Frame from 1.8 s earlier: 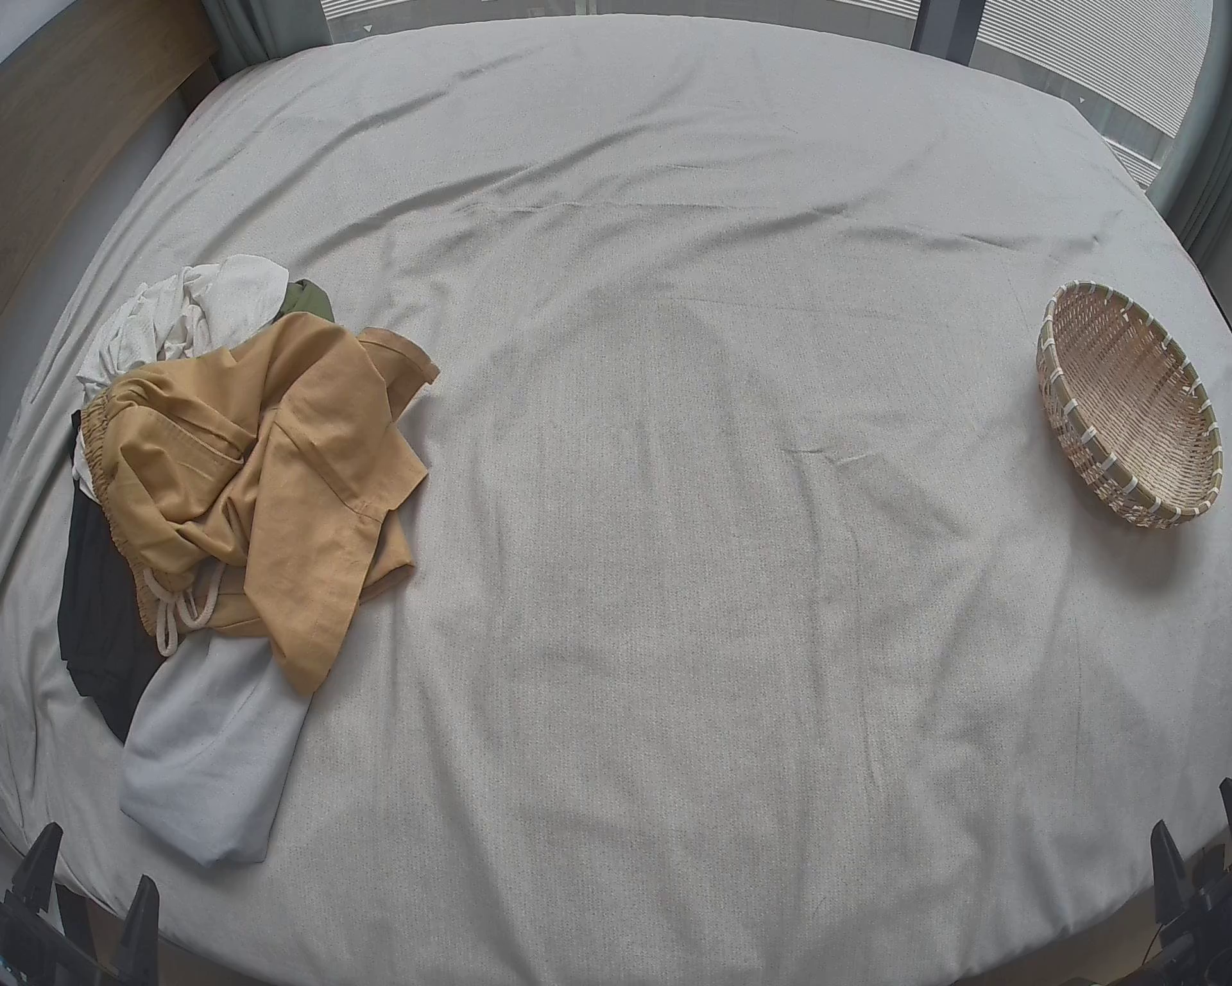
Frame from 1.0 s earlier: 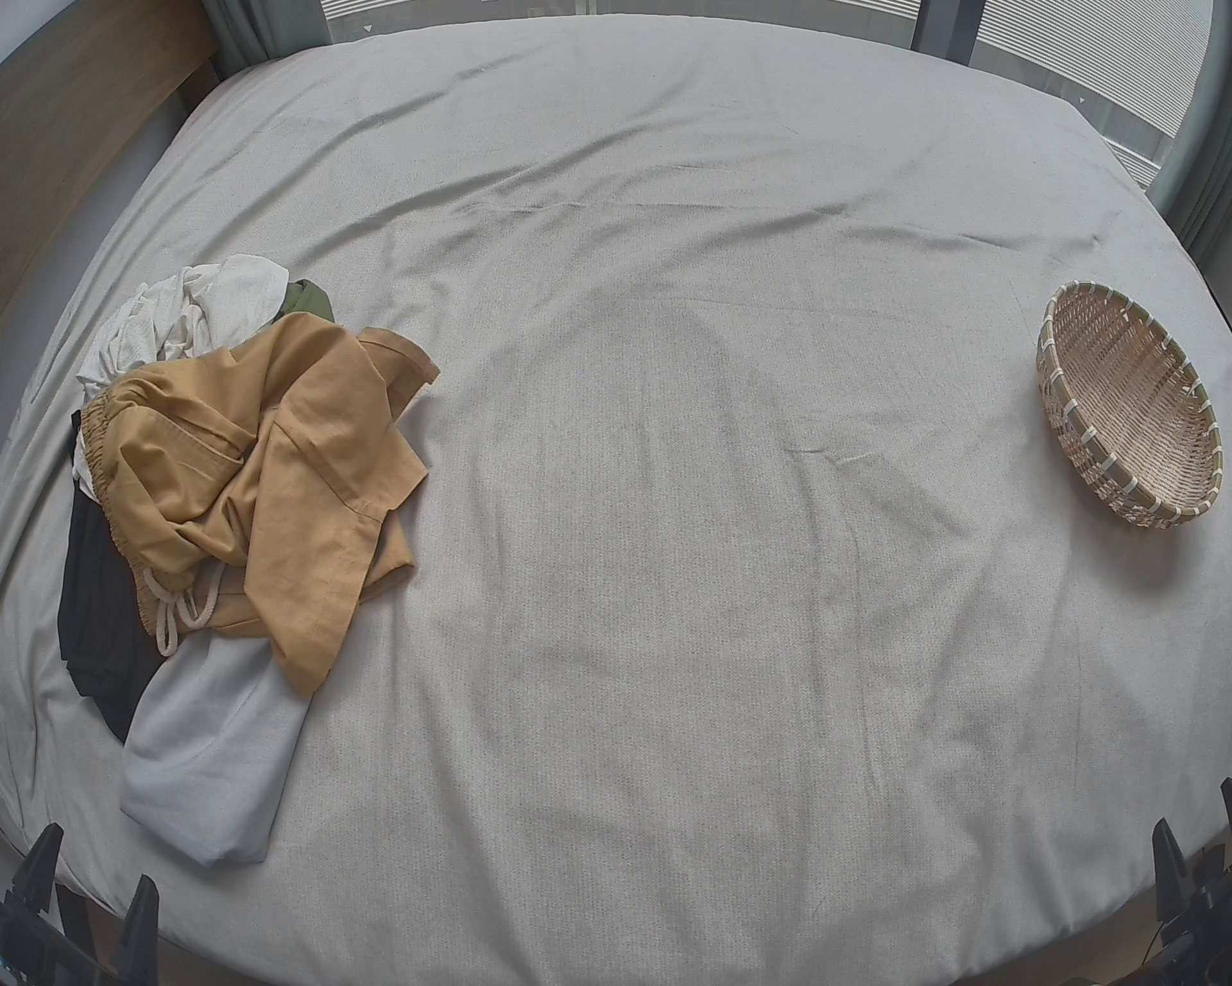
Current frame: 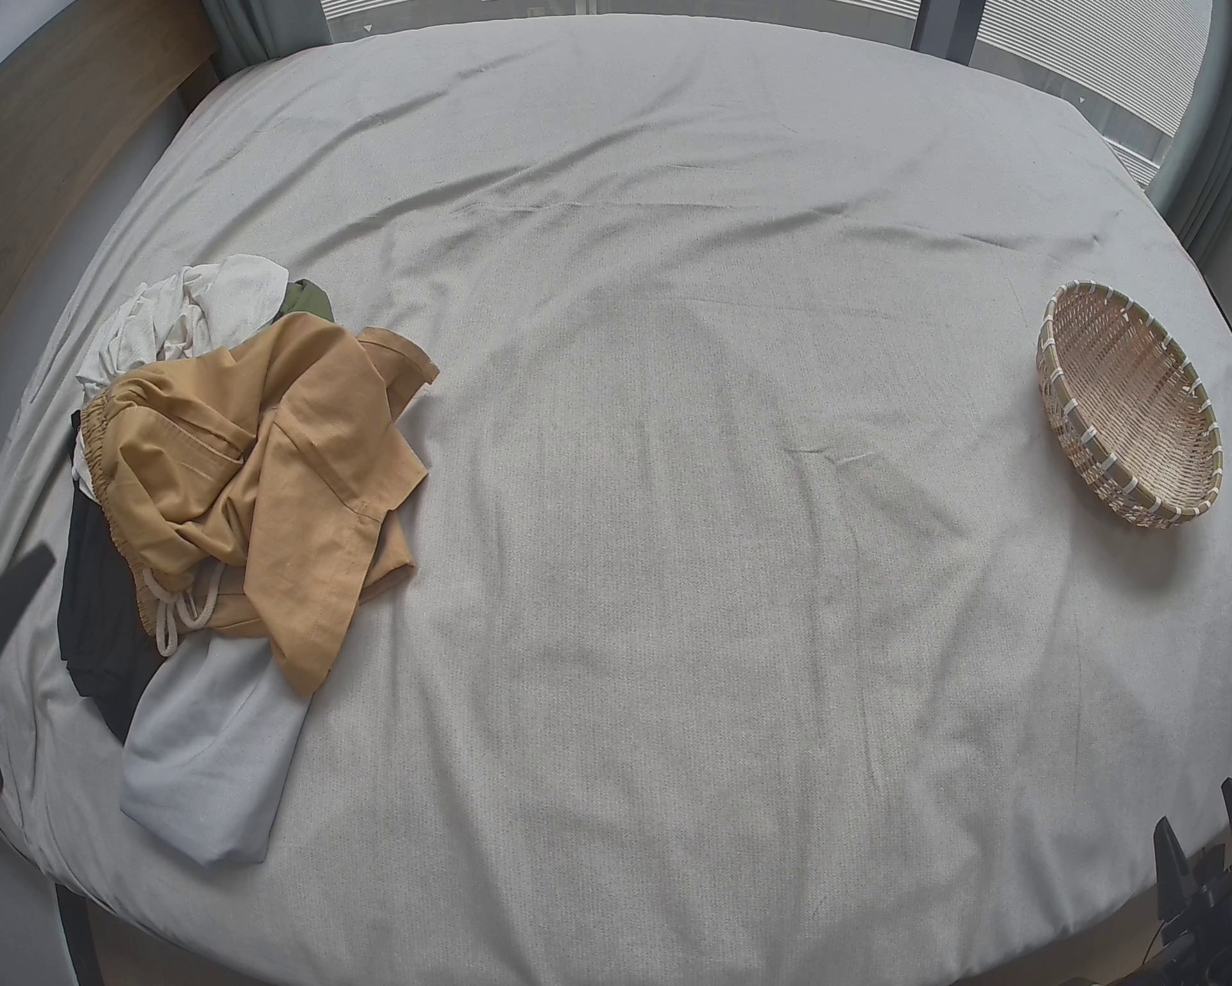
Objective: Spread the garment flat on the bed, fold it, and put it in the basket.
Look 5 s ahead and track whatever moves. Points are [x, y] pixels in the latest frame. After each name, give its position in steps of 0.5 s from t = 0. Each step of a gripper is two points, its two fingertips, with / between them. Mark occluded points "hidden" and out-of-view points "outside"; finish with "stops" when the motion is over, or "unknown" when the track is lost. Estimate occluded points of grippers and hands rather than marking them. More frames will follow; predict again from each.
robot's left gripper: [16, 568]/[44, 522] [18, 509]/[50, 432] [47, 488]/[74, 410] [85, 468]/[110, 386] [107, 413]/[116, 386] [135, 388]/[136, 384] [143, 476]/[144, 473] [124, 473]/[147, 419] [142, 473]/[171, 433] [146, 456]/[173, 434] [171, 464]/[173, 463]

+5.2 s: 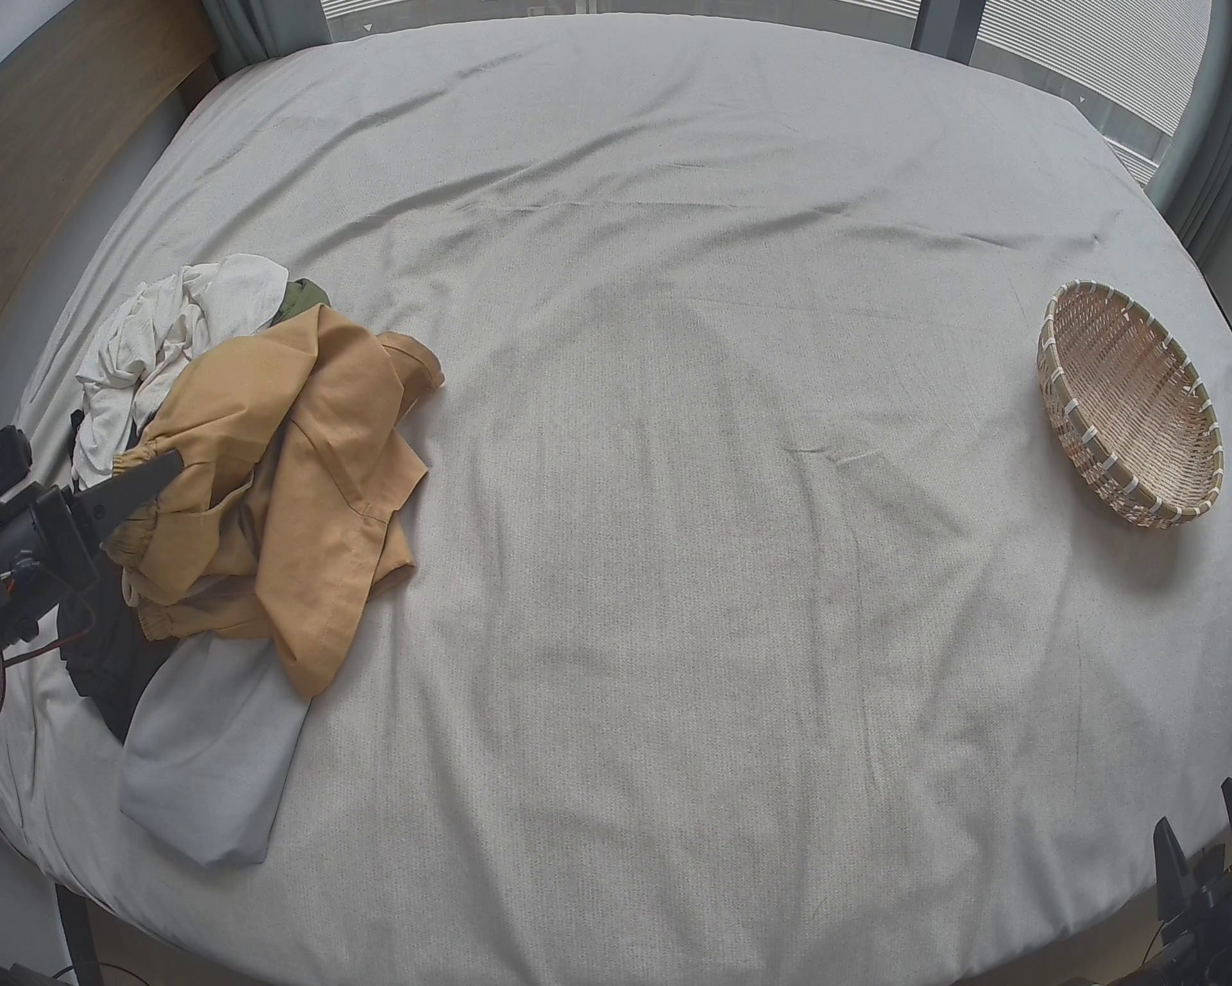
tan drawstring shorts: [281, 483] [282, 484] [283, 485] [283, 485] [283, 485] [277, 476] [274, 446] [312, 374] [400, 354] [457, 310] [506, 322]
robot's left gripper: [170, 457]/[173, 456] [167, 471]/[196, 482] [185, 484]/[187, 485] [178, 466]/[199, 489] [180, 479]/[205, 511] [186, 479]/[187, 481] [127, 244]/[124, 238] [191, 73]/[187, 64] outside outside outside

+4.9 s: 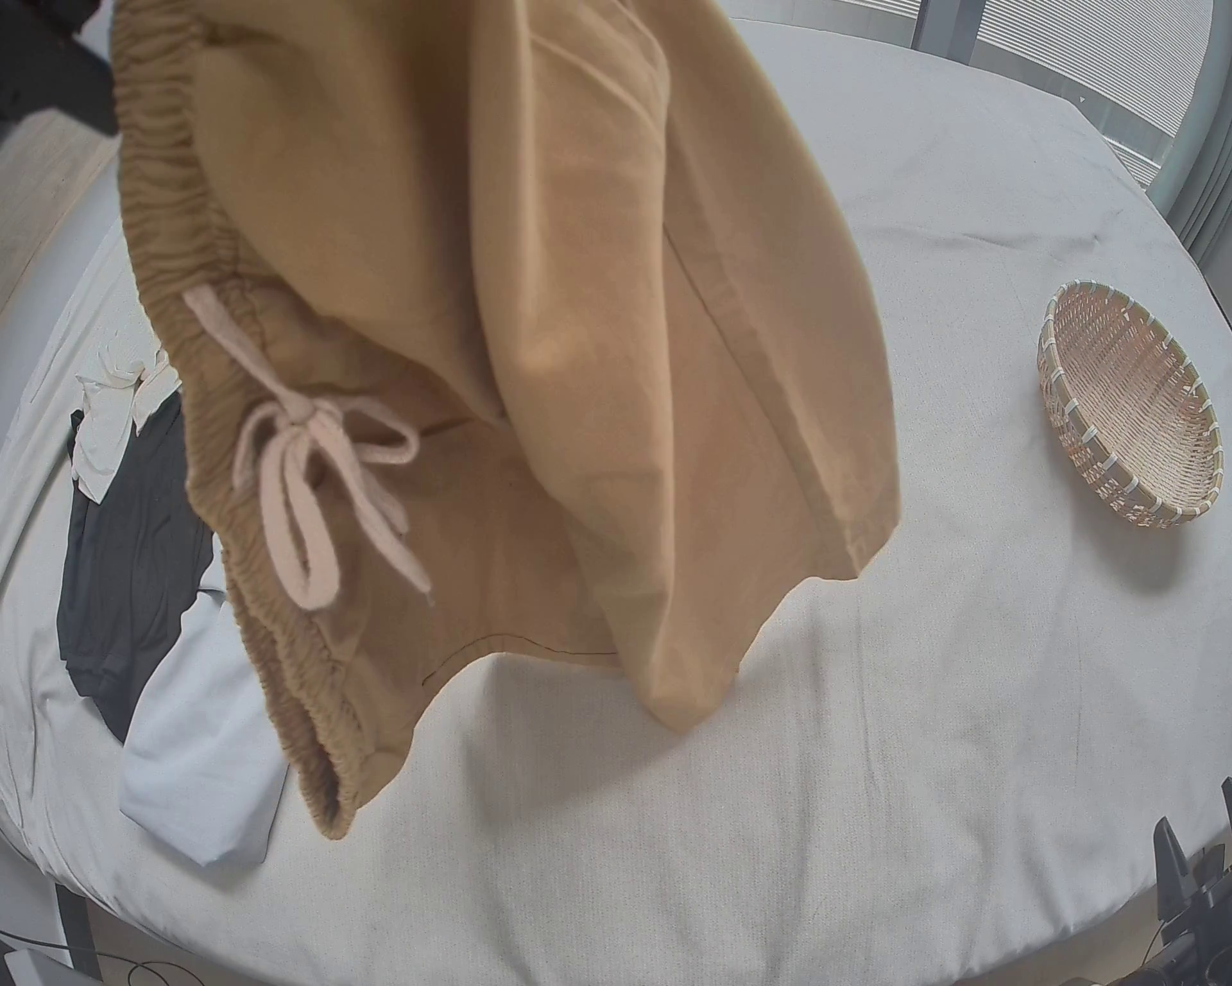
tan drawstring shorts: [500, 318] [528, 338] [541, 347] [543, 347] [545, 347] [546, 347] [546, 347] [545, 347] [546, 347] [555, 351] [587, 371]
robot's right gripper: [1169, 814]/[1230, 776] [1166, 817]/[1229, 776] [1181, 803]/outside outside [1163, 589]/[1153, 612] [1009, 550]/[1016, 598] [873, 560]/[899, 601] [796, 595]/[837, 615] [768, 570]/[800, 579] [813, 578]/[815, 578] [985, 500]/[984, 501]

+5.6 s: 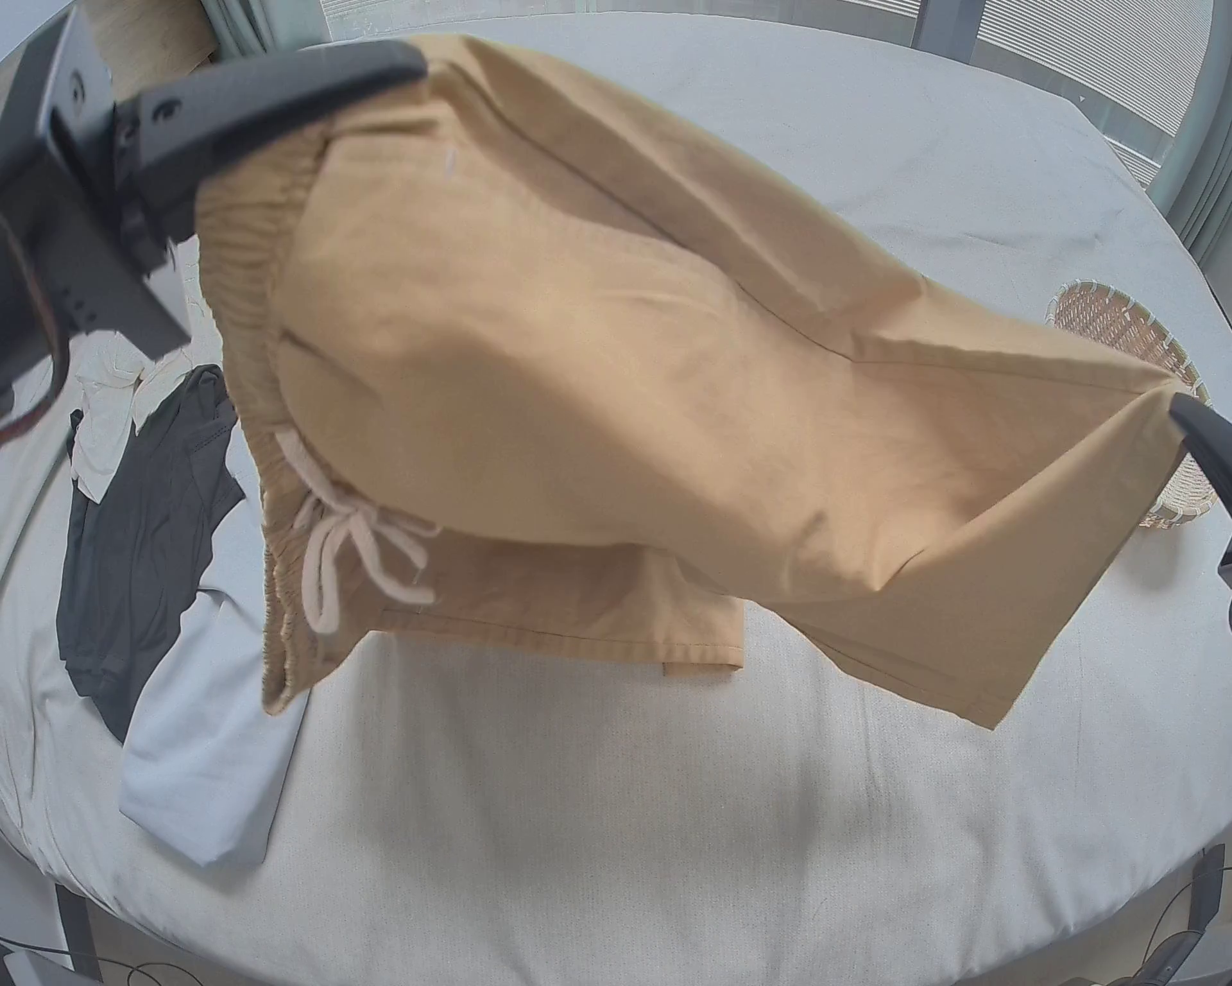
tan drawstring shorts: [626, 395] [645, 558] [641, 582] [638, 605] [632, 620] [614, 598] [604, 580] [601, 565] [596, 564] [603, 541] [614, 511]
robot's left gripper: [404, 96]/[405, 82] [389, 449]/[391, 443] [397, 531]/[400, 528] [387, 530]/[390, 527] [382, 546]/[384, 543] [374, 473]/[376, 468] [368, 423]/[369, 418] [345, 374]/[345, 368] [336, 373]/[336, 367] [335, 374]/[336, 367] [306, 366]/[306, 359]
robot's right gripper: [1193, 386]/[1191, 389] [1076, 545]/[1075, 546] [1009, 657]/[1010, 658] [982, 634]/[997, 643] [947, 595]/[973, 614] [929, 574]/[950, 592] [924, 590]/[937, 600] [945, 595]/[946, 595] [934, 559]/[944, 572] [921, 561]/[925, 566] [968, 524]/[968, 524]

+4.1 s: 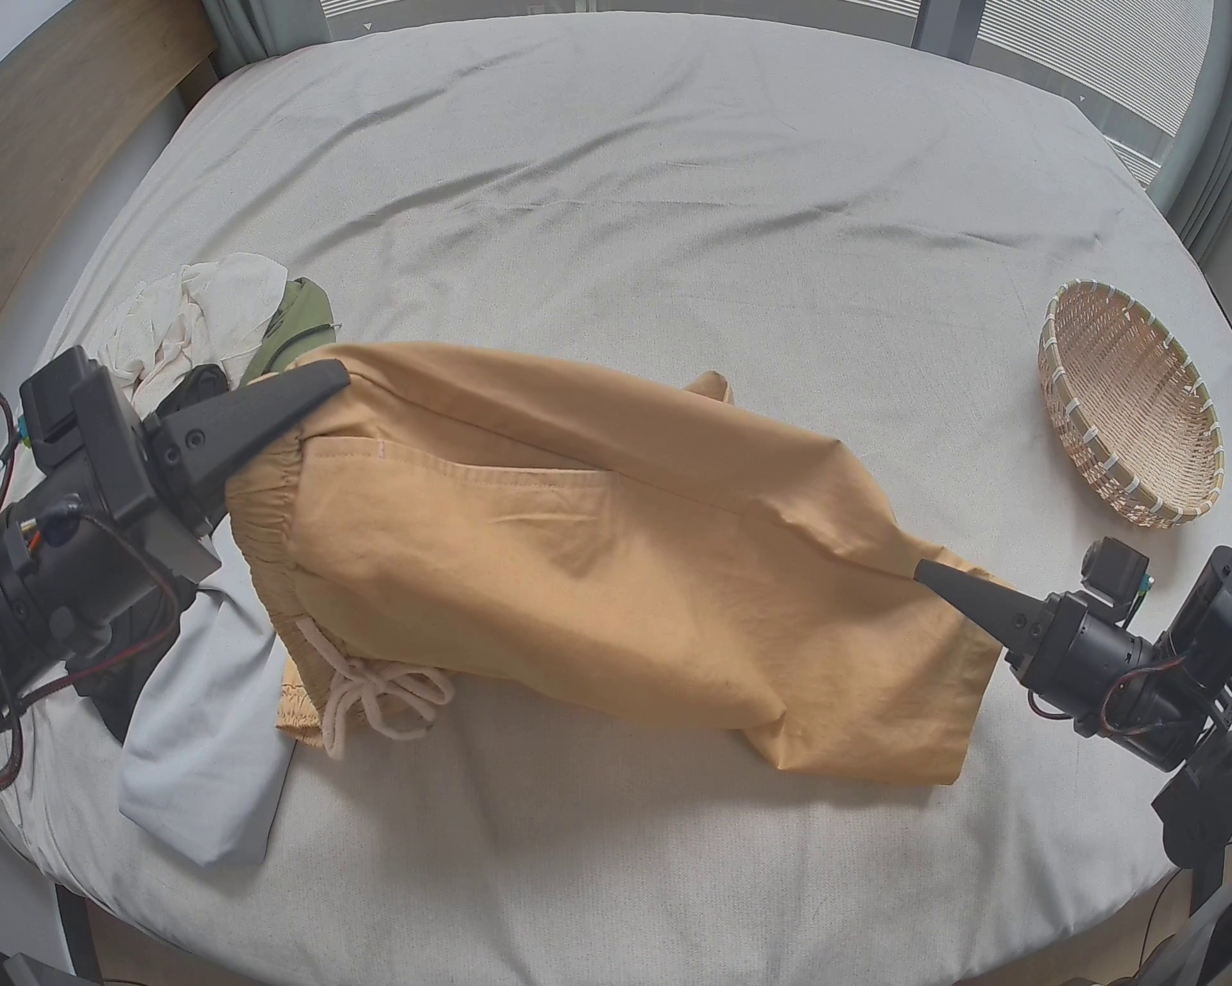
tan drawstring shorts: [595, 564] [605, 535] [616, 505] [630, 426] [645, 335] [647, 291] [664, 308] [645, 501] [639, 485] [668, 474] [680, 435]
robot's left gripper: [336, 374]/[337, 367] [334, 374]/[335, 367] [293, 355]/[291, 348] [221, 207]/[218, 199] [171, 59]/[167, 50] [164, 23]/[160, 13] [154, 41]/[150, 32] [88, 391]/[82, 387] [126, 294]/[124, 287] [311, 232]/[314, 224] [379, 194]/[383, 187]
robot's right gripper: [927, 558]/[937, 570] [924, 562]/[925, 563] [999, 499]/[998, 500] [1095, 452]/[1094, 454] outside outside outside outside [1172, 283]/[1171, 286] [1088, 257]/[1089, 261] [1024, 223]/[1026, 227]

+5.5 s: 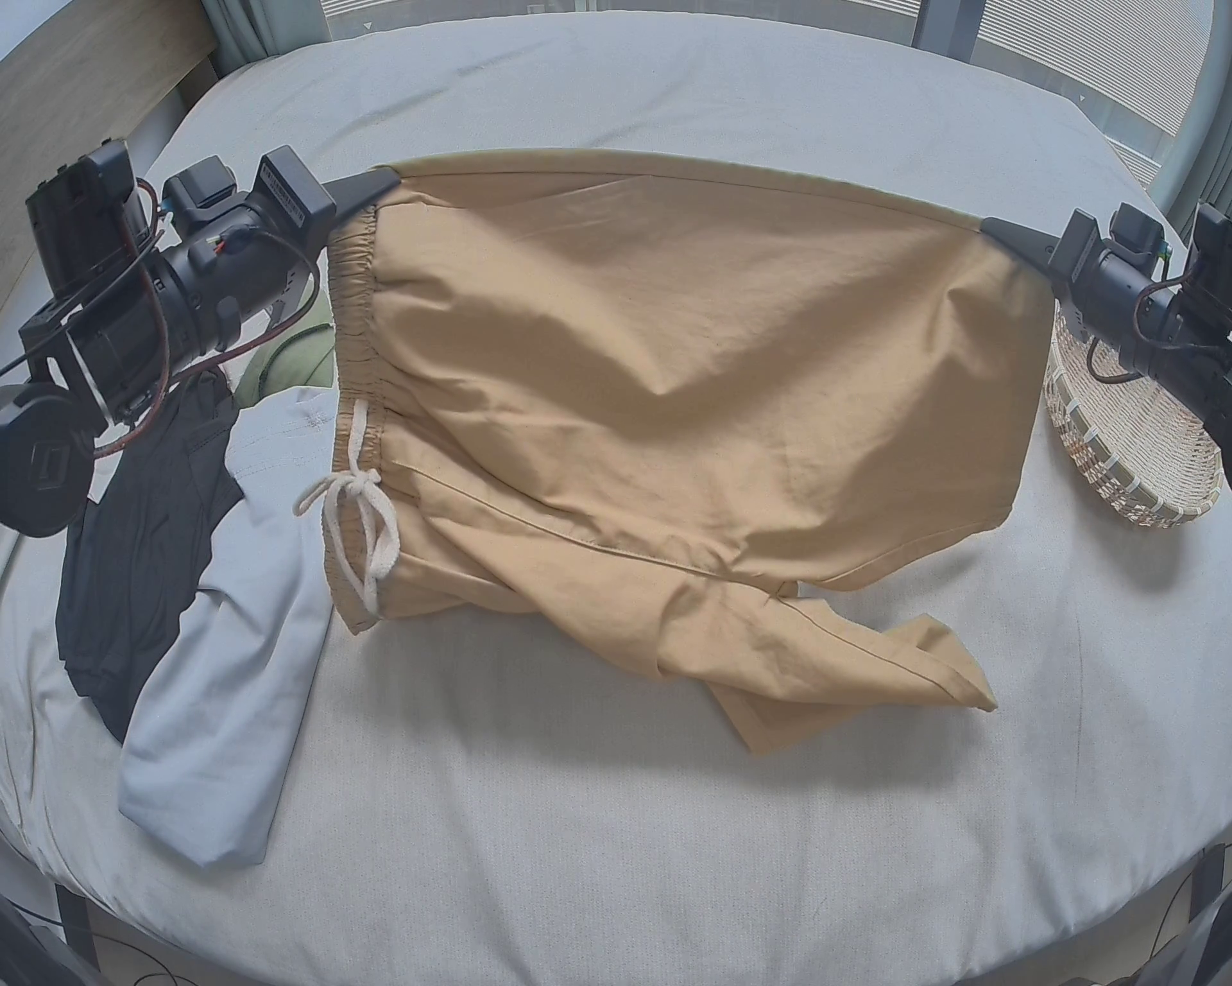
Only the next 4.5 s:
tan drawstring shorts: [674, 416] [647, 478] [666, 489] [666, 489] [666, 489] [666, 489] [668, 489] [674, 487] stops
robot's left gripper: [389, 178]/[392, 173] [383, 247]/[436, 165] [320, 316]/[379, 240] [279, 381]/[338, 303] [267, 513]/[307, 461] [266, 531]/[304, 485] [266, 530]/[302, 485] [270, 533]/[306, 488] [275, 529]/[310, 481] [278, 540]/[314, 494]
robot's right gripper: [990, 211]/[991, 214] [957, 187]/[1000, 250] [994, 289]/[1032, 350] [1009, 446]/[1044, 470] [988, 602]/[1035, 562] [974, 617]/[1013, 581] [980, 607]/[983, 604] [999, 626]/[1001, 623] [1040, 524]/[1040, 524] [988, 470]/[989, 470]

